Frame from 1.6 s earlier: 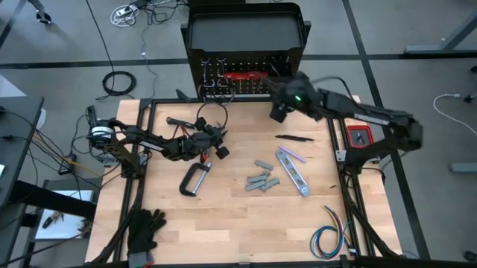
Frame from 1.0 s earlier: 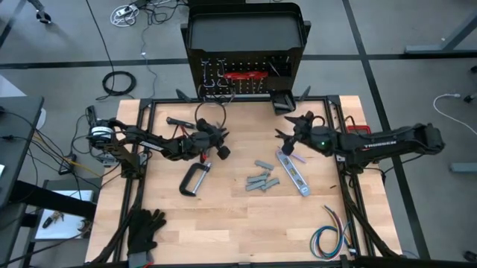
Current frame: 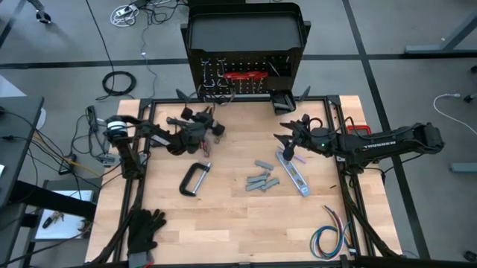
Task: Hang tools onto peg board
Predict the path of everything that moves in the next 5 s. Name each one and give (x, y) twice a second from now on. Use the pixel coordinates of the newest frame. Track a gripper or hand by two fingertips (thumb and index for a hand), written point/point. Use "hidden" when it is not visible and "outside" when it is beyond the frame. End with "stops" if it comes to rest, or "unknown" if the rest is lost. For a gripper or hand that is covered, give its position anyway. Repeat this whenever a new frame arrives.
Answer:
black-framed safety glasses: (209, 94) (209, 94) (209, 94) (209, 94) (209, 94) (209, 94) (209, 94) (208, 93) (207, 92) (207, 92) (205, 112)
robot's left gripper: (208, 107)/(210, 108) (199, 102)/(201, 102) (196, 94)/(204, 96) (194, 91)/(202, 93) (198, 90)/(199, 90) (197, 91)/(197, 91) (195, 88)/(195, 88) (190, 84)/(190, 84) (184, 80)/(185, 80) (187, 83)/(187, 83) (191, 96)/(191, 96)
robot's right gripper: (274, 134)/(280, 124) (274, 140)/(279, 130) (275, 142)/(280, 132) (274, 142)/(279, 133) (274, 142)/(279, 133) (274, 142)/(279, 133) (274, 145)/(278, 135) (274, 147)/(278, 137) stops

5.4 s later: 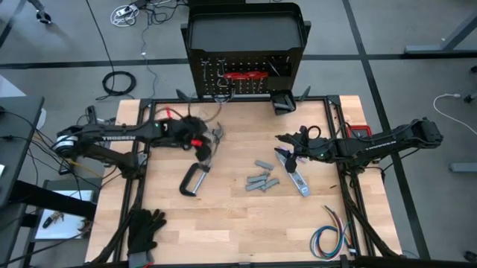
black-framed safety glasses: (210, 151) (217, 189) (220, 192) stops
black-framed safety glasses: (223, 95) (223, 95) (223, 95) (223, 95) (223, 95) (223, 95) (223, 95) (223, 95) (223, 95) (225, 100) (230, 125)
robot's left gripper: (208, 138)/(209, 139) (219, 173)/(219, 173) (219, 164)/(221, 170) (227, 118)/(232, 124) (230, 101)/(237, 107) (228, 93)/(235, 98) (231, 95)/(233, 96) (230, 97)/(230, 97) (231, 96)/(231, 96) (236, 100)/(236, 100) (241, 122)/(241, 122)
robot's right gripper: (274, 149)/(278, 139) (274, 147)/(279, 139) (270, 150)/(274, 142) (270, 148)/(275, 140) (270, 149)/(274, 140) (270, 150)/(274, 141) (270, 152)/(274, 143) (270, 153)/(274, 144) (270, 154)/(273, 145) (270, 155)/(273, 146) (270, 158)/(273, 148)

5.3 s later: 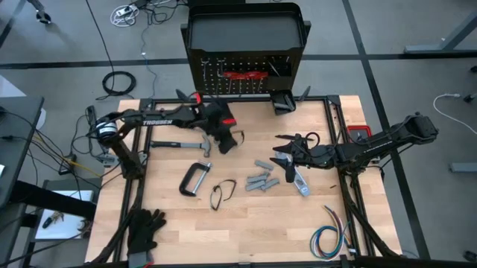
black-framed safety glasses: (233, 140) (226, 164) (224, 172) stops
robot's left gripper: (237, 142)/(237, 142) (229, 171)/(229, 171) (226, 177)/(226, 178) (238, 156)/(240, 163) (237, 144)/(242, 151) (235, 143)/(240, 150) (237, 141)/(242, 148) (235, 141)/(239, 148) (235, 137)/(239, 144) stops
robot's right gripper: (270, 158)/(273, 149) (270, 158)/(273, 148) (270, 158)/(273, 148) (271, 156)/(275, 147) (274, 134)/(280, 125) (289, 121)/(295, 114) (282, 114)/(285, 105) (281, 112)/(283, 104) (278, 112)/(281, 103) (276, 110)/(280, 101) (278, 106)/(281, 99)

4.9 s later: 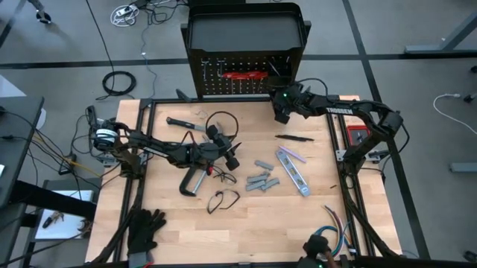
robot's right gripper: (280, 103)/(284, 96) (283, 102)/(285, 97) (287, 101)/(287, 100) (289, 100)/(289, 99) (280, 115)/(286, 110) (278, 110)/(285, 106) (285, 109)/(292, 106) (280, 112)/(287, 109) (280, 111)/(286, 108) (283, 107)/(290, 104) (283, 108)/(291, 105)

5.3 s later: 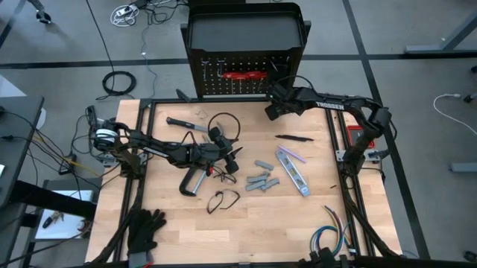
robot's left gripper: (238, 139)/(242, 146) (238, 139)/(242, 146) (238, 139)/(242, 146) (238, 139)/(242, 146) (238, 139)/(242, 146) (238, 141)/(241, 148) (238, 141)/(242, 148) (237, 140)/(241, 147) (231, 135)/(236, 141) (232, 128)/(237, 134) (228, 88)/(234, 96)
robot's right gripper: (280, 107)/(288, 103) (285, 106)/(293, 101) (290, 119)/(297, 114) (282, 132)/(287, 125) (268, 97)/(274, 85) (259, 80)/(273, 64) (260, 69)/(276, 59) (258, 85)/(270, 72) (284, 94)/(296, 82) (295, 107)/(305, 98) (284, 118)/(292, 109)

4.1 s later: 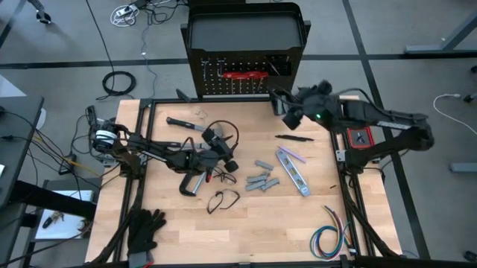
hand on the left: outside outside outside outside (195, 264)/(196, 237) (205, 265)/(205, 239) outside outside outside (197, 266)/(198, 242) (201, 267)/(202, 256)
robot's left gripper: (232, 135)/(237, 142) (228, 118)/(234, 125) (230, 81)/(236, 90) (232, 48)/(235, 62) (221, 37)/(224, 50) (222, 45)/(222, 47) (225, 48)/(225, 51) (224, 50)/(224, 53) (223, 50)/(223, 53) (219, 45)/(220, 49) (222, 46)/(224, 53)
robot's right gripper: (286, 100)/(298, 88) (295, 104)/(306, 95) (279, 125)/(286, 115) (272, 133)/(278, 124) (271, 138)/(277, 129) stops

